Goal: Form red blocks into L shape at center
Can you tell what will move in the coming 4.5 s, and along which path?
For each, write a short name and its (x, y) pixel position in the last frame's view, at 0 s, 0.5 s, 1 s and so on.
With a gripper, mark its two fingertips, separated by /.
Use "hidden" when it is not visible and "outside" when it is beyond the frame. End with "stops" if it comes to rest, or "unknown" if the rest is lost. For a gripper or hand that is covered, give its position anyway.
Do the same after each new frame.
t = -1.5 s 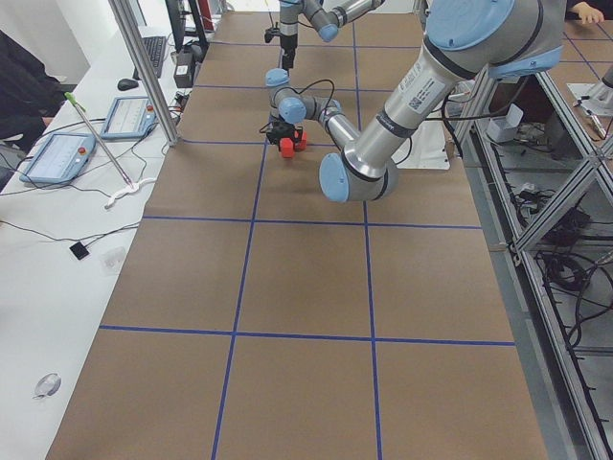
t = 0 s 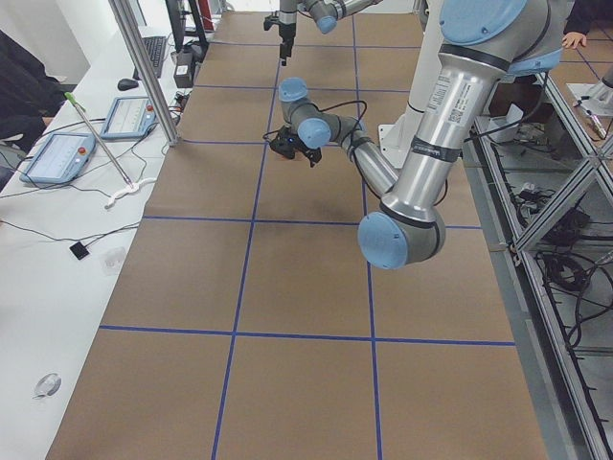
robot's left gripper: (311, 165)/(291, 155) (299, 223)/(292, 200) (273, 281)/(274, 251) (265, 298)/(266, 265) (265, 299)/(267, 266) (264, 295)/(266, 262) (263, 299)/(265, 266) (265, 305)/(265, 272) stops
robot's right gripper: (285, 68)/(290, 60) (288, 40)/(290, 32) (294, 22)/(294, 14) stops

